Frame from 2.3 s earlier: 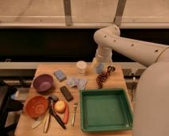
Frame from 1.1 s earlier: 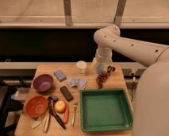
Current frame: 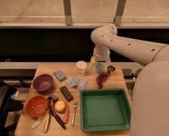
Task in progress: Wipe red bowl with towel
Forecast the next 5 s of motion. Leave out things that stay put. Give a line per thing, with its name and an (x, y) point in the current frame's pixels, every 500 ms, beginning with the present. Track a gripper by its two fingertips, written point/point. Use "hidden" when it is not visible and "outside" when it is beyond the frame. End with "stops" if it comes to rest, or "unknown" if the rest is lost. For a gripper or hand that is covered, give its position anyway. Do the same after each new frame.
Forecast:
light blue-grey towel: (77, 83) (77, 83) (77, 83) (77, 83) (77, 83) (77, 83) (75, 83) (69, 81) (63, 79) (61, 81) (60, 84)
robot's right gripper: (92, 68)/(108, 63) (78, 70)/(93, 64) (77, 71)/(92, 64) (75, 78)/(90, 72) (74, 83)/(87, 77) (74, 84)/(84, 80) (78, 82)/(81, 81) (79, 76)/(80, 75) (68, 77)/(69, 76) (66, 78)/(67, 78) (63, 82)/(64, 81)

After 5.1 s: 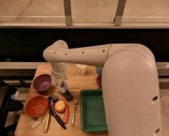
light blue-grey towel: (59, 84) (48, 96) (41, 104) (38, 106) (34, 106) (39, 110) (43, 106) (35, 105) (39, 109) (42, 105) (41, 106)
robot's right gripper: (62, 83)/(63, 83) (50, 95)/(51, 94) (43, 103)/(44, 102) (42, 104)/(42, 103) (36, 105)/(36, 104) (42, 109)/(42, 107) (45, 104)/(46, 103) (36, 103)/(37, 102) (42, 107)/(43, 106) (43, 103)/(44, 102) (38, 102)/(38, 101)

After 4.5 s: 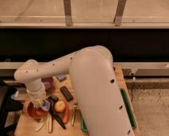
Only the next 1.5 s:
light blue-grey towel: (42, 105) (41, 106) (43, 107) (48, 106)
robot's right gripper: (43, 103)/(44, 102) (38, 102)/(38, 101) (48, 104)/(49, 103) (50, 104)/(51, 103)

